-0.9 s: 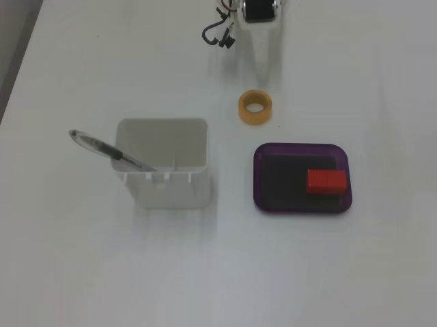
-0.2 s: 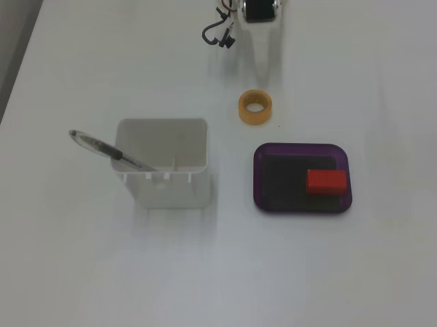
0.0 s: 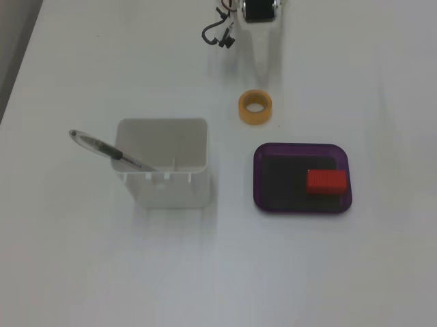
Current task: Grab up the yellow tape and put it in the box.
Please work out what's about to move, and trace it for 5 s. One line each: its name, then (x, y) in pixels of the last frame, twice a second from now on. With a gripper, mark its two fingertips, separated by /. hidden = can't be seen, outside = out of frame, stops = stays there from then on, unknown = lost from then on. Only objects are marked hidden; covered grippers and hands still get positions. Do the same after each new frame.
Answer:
yellow tape roll: (255, 107) (255, 107) (255, 107) (255, 107) (252, 105) (255, 92) (290, 83) (305, 107) (296, 150) (286, 166) (274, 166)
gripper: (260, 74)/(260, 74) (248, 64)/(247, 64) (266, 64)/(265, 70) (255, 79)/(255, 92) (250, 84)/(249, 97) (250, 84)/(250, 84) (304, 64)/(304, 64) (296, 115)/(296, 115) (293, 146)/(293, 147) (279, 158)/(279, 158) (275, 155)/(275, 156)

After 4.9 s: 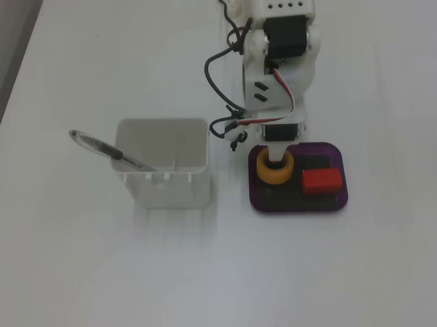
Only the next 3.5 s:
gripper: (276, 157)/(277, 157) (287, 140)/(290, 154) (272, 32)/(270, 34) (232, 57)/(226, 56) (235, 79)/(229, 79) (236, 82)/(235, 82) stops

